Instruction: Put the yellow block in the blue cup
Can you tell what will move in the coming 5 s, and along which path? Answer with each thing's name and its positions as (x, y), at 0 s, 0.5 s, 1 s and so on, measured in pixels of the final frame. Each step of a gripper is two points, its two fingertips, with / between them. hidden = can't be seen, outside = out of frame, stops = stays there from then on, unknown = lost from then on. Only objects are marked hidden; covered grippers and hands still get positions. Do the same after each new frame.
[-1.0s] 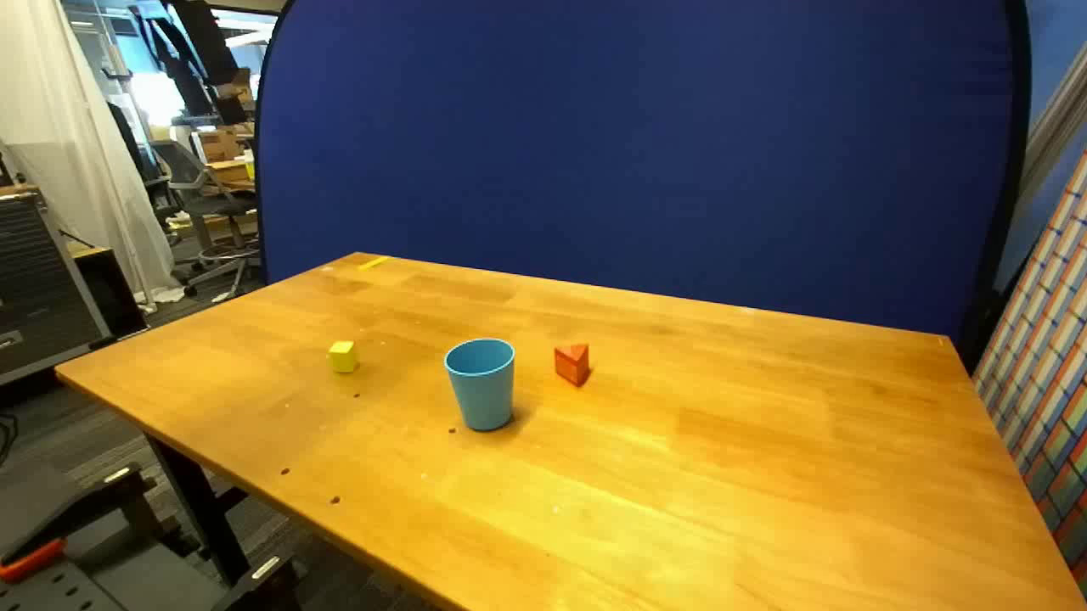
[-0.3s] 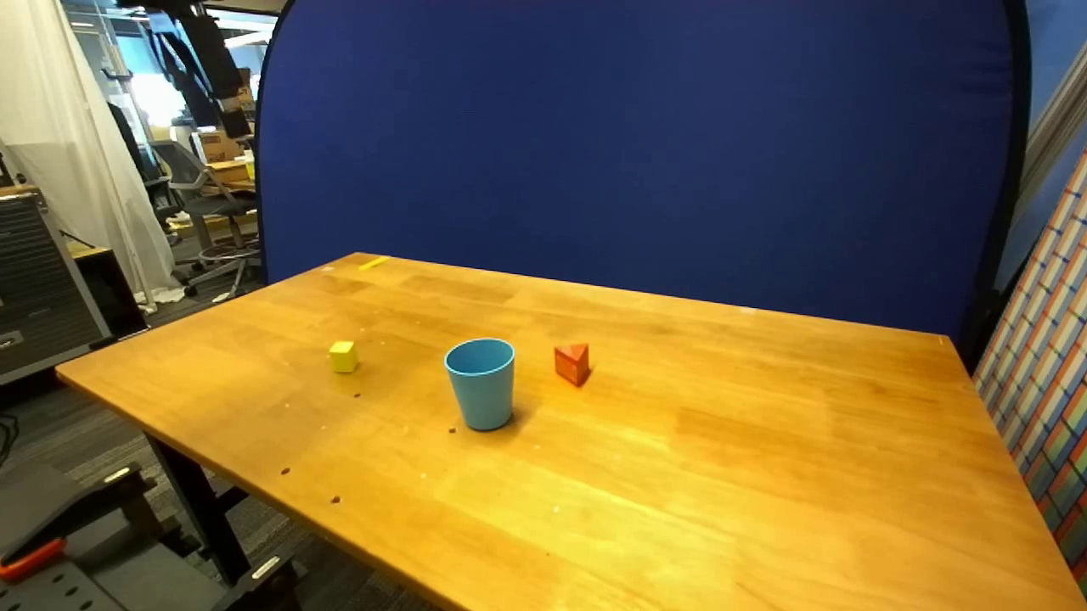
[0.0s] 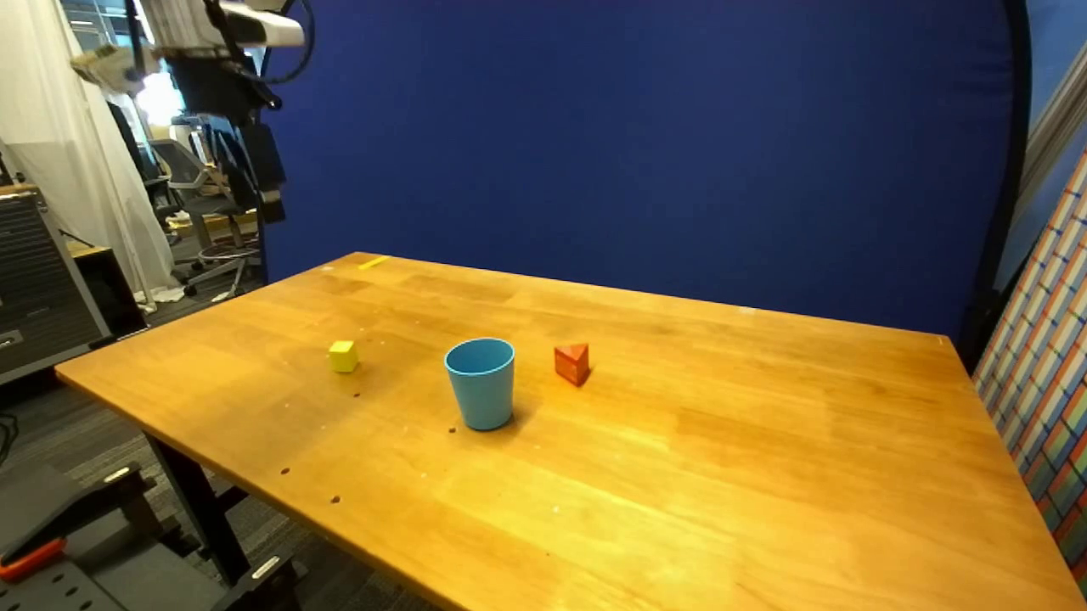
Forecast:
yellow block: (343, 356) (343, 356) (343, 356) (343, 356) (351, 346) (422, 278) (441, 292) (457, 318) hidden hidden hidden
gripper: (276, 219)/(248, 204) (322, 313)/(296, 294) (349, 353)/(328, 336) (351, 368)/(338, 353) (344, 361)/(340, 350) (424, 295)/(422, 284) (438, 313)/(444, 298) (446, 350)/(459, 332) (462, 347)/(476, 328) (452, 345)/(474, 316) (421, 286)/(431, 257)

